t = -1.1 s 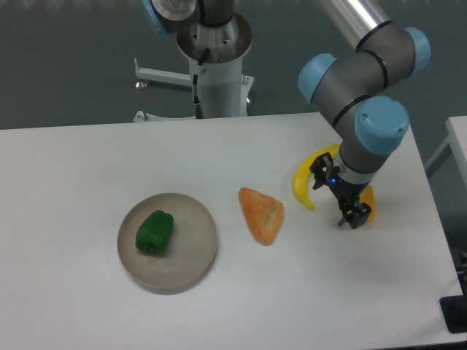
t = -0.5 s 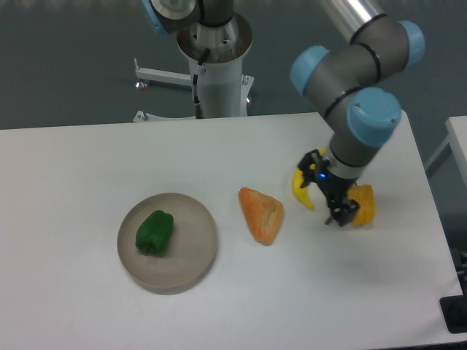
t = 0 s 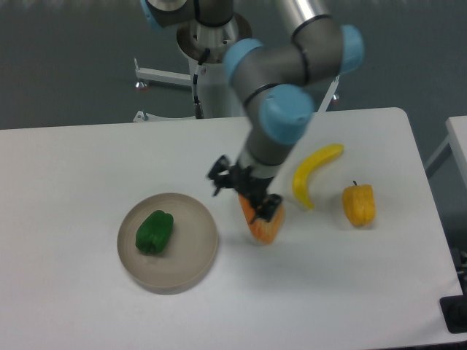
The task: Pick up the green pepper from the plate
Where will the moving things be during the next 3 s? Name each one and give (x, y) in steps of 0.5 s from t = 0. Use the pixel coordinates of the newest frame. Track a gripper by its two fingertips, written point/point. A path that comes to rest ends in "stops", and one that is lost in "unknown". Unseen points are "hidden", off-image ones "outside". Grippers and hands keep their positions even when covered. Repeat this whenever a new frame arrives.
green bell pepper: (154, 233) (154, 233) (154, 233) (160, 232) (214, 221) (298, 205) (333, 201)
gripper: (256, 217)/(222, 192) (194, 229)/(158, 211) (172, 236)/(136, 221) (155, 240)/(144, 236) (196, 233)/(195, 232) (307, 202)/(307, 202) (339, 205)/(339, 204)

